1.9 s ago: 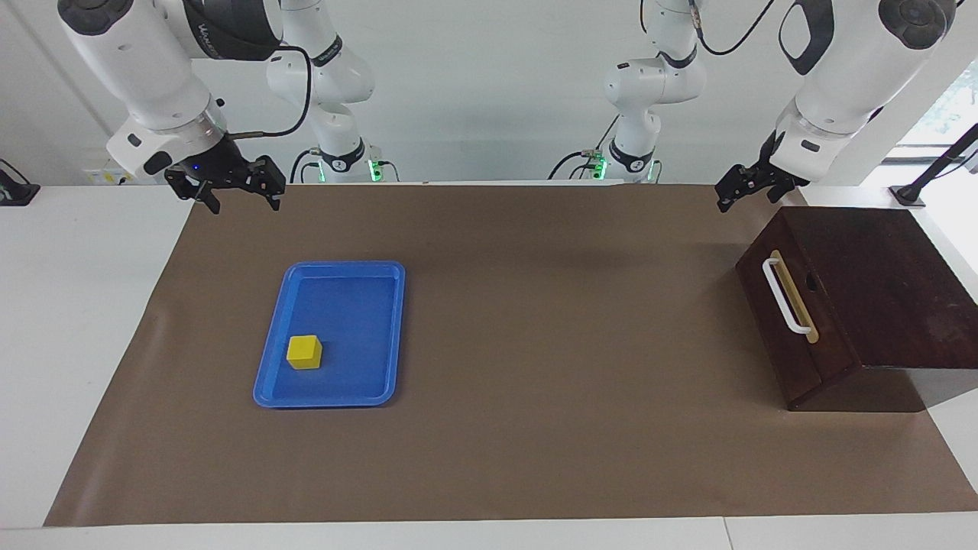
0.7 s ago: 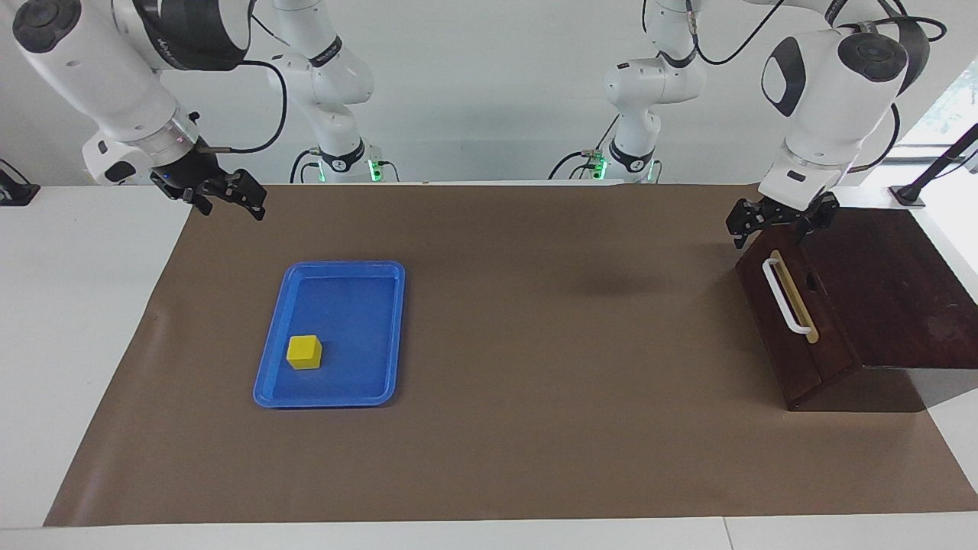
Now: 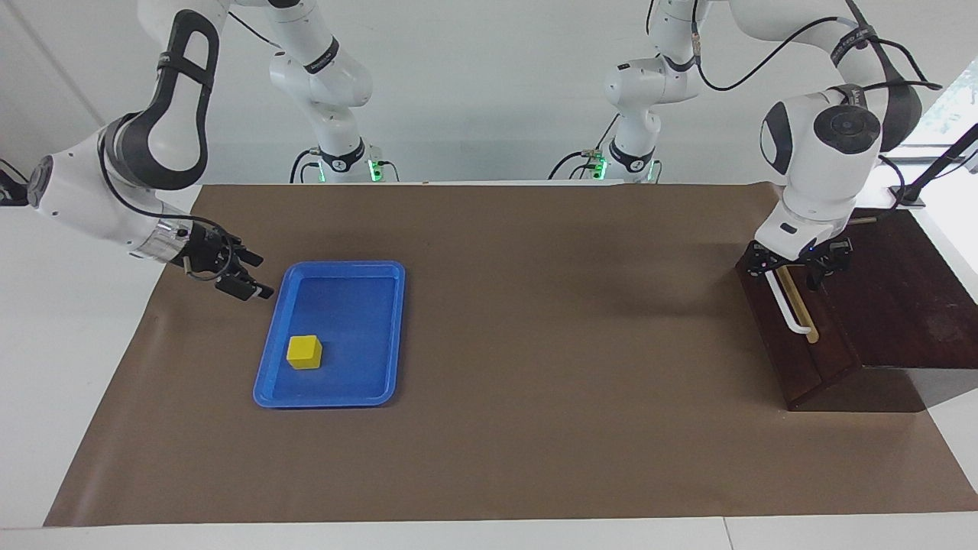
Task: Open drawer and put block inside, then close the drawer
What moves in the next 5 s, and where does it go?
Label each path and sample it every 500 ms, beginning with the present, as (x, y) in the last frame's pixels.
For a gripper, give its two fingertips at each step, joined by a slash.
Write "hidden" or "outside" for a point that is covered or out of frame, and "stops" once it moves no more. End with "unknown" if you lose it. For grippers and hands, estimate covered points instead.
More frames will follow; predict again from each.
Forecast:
yellow block: (304, 351) (304, 351) (304, 351) (304, 351) (304, 351) (304, 351) (304, 351) (308, 351) (328, 344) (348, 336) (348, 336)
wooden drawer with white handle: (844, 299) (844, 299) (844, 299) (844, 299) (792, 302) (764, 304) stops
robot's left gripper: (761, 280)/(816, 278) (753, 297)/(806, 297) (749, 306)/(802, 308) (746, 309)/(797, 312) (709, 317)/(759, 315) (645, 312)/(692, 308) (690, 293)/(740, 281) (758, 297)/(799, 279) (707, 303)/(739, 278) (678, 316)/(692, 281) (584, 302)/(585, 267)
robot's right gripper: (260, 264)/(270, 293) (274, 291)/(274, 327) (287, 312)/(288, 349) (289, 331)/(290, 369) (290, 332)/(291, 370) (294, 332)/(295, 370) (295, 334)/(297, 369) (299, 341)/(300, 364) (319, 336)/(321, 359) (342, 325)/(345, 349) (341, 325)/(344, 349)

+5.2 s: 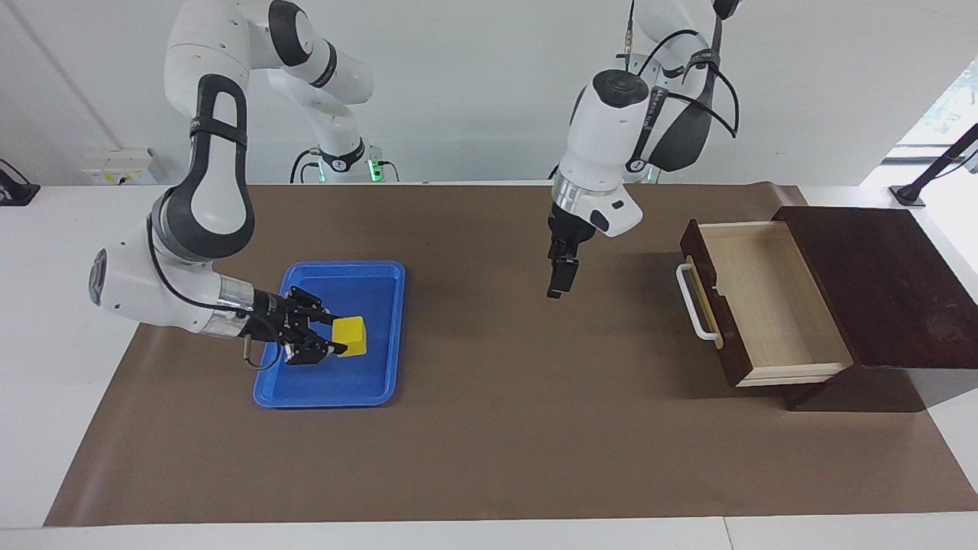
yellow block: (348, 336) (340, 338) (334, 337) (347, 334) (399, 324) (450, 316) (471, 312) (471, 310) (482, 305) (541, 282) (659, 277)
robot's left gripper: (553, 296)/(552, 261) (499, 312)/(493, 273) (491, 320)/(483, 281) (498, 323)/(488, 284) (498, 325)/(489, 285) (492, 332)/(483, 293) (487, 335)/(477, 297) (484, 331)/(478, 308) (485, 330)/(479, 307) (550, 304)/(549, 280) (667, 300)/(672, 275)
robot's right gripper: (341, 325)/(344, 349) (331, 327)/(334, 350) (325, 327)/(328, 350) (331, 325)/(334, 348) (401, 312)/(406, 336) (456, 300)/(462, 325) (463, 299)/(469, 324) (463, 298)/(469, 322) (461, 288)/(470, 326) (444, 283)/(452, 327) (352, 273)/(366, 311)

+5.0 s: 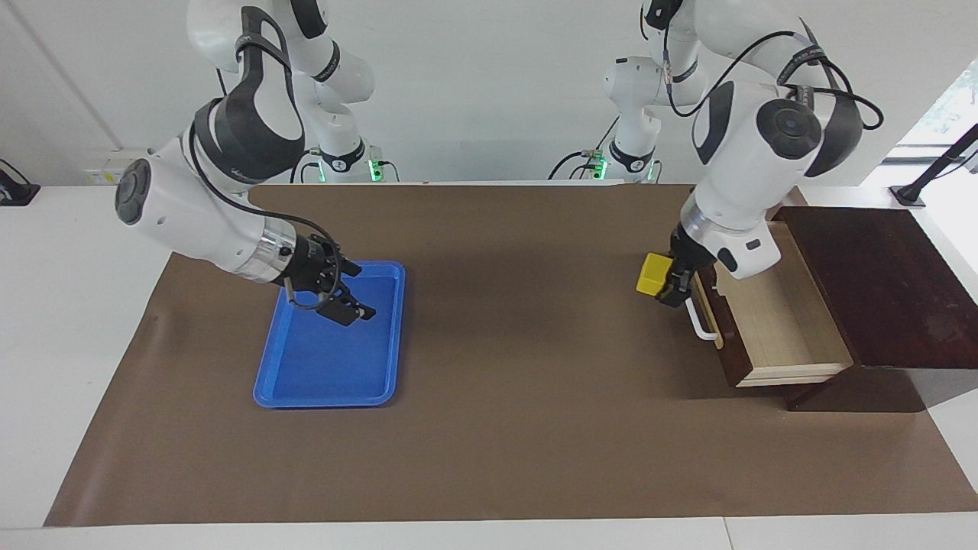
yellow block: (656, 277) (753, 278) (762, 284) (760, 285) (755, 284) (755, 284) hidden hidden hidden hidden hidden
wooden drawer with white handle: (764, 304) (764, 304) (764, 304) (764, 304) (764, 304) (790, 303) (844, 299) stops
robot's left gripper: (663, 299)/(668, 274) (755, 302)/(761, 279) (769, 305)/(772, 284) (763, 303)/(766, 277) (695, 303)/(699, 265) (717, 317)/(717, 279) (796, 311)/(797, 274) (763, 274)/(785, 242) (742, 216)/(787, 200) (737, 214)/(784, 204) (736, 201)/(785, 193)
robot's right gripper: (357, 274)/(370, 313) (255, 249)/(291, 265) (201, 216)/(252, 218) (189, 180)/(247, 178) (185, 213)/(243, 210) (191, 207)/(246, 204) (194, 195)/(249, 192) (189, 196)/(244, 193) (184, 211)/(240, 209) stops

